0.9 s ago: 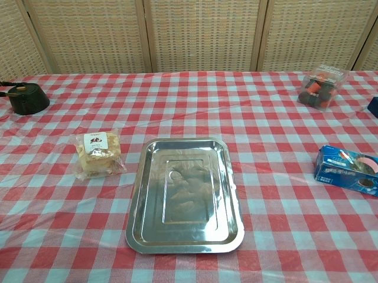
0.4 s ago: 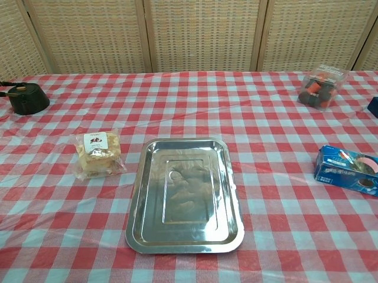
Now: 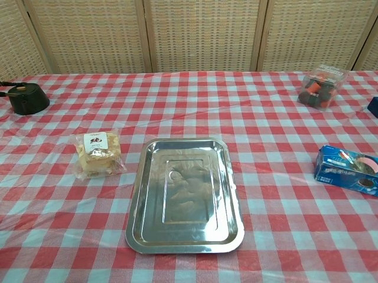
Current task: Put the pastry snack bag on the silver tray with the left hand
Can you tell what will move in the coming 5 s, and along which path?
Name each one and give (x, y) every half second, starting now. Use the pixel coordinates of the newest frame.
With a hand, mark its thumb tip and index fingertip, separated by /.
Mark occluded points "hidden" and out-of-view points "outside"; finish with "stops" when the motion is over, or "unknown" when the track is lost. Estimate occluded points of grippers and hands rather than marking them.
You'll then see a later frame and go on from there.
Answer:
pastry snack bag: (99, 153) (99, 153) (99, 153) (99, 153) (99, 153) (98, 146) (109, 126) (145, 123) (176, 153) (182, 170) (182, 170)
left robot hand: outside outside (24, 136)/(75, 82) (59, 154)/(108, 111) (72, 172)/(120, 130) (75, 158)/(115, 125) (89, 136)/(123, 106) (125, 134)/(161, 102) (156, 153)/(196, 109) (159, 163)/(204, 107) (81, 125)/(115, 58)

